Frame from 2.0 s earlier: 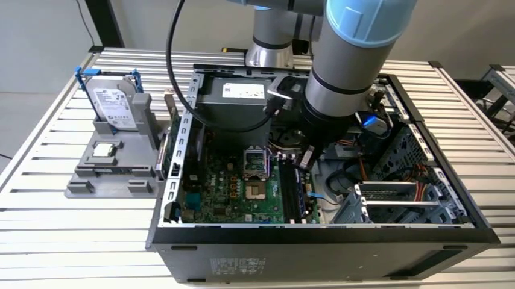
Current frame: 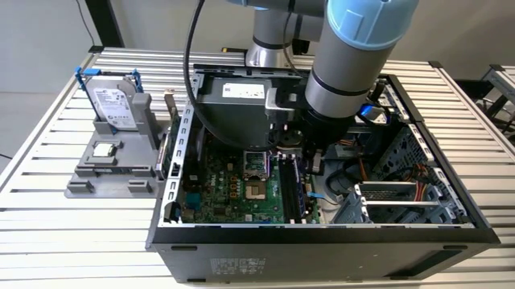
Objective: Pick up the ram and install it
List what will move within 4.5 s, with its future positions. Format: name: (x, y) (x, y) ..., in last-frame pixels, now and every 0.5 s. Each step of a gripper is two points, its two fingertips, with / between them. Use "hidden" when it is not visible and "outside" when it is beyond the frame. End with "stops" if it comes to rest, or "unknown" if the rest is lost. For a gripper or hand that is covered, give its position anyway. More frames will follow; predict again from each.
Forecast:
gripper: (304, 167)/(304, 167) (303, 167)/(303, 167) (302, 168)/(302, 168) (302, 168)/(302, 168) (301, 171)/(301, 171) (301, 174)/(301, 174) (301, 177)/(301, 177) (302, 172)/(302, 172) (305, 165)/(305, 165) (307, 158)/(307, 158)

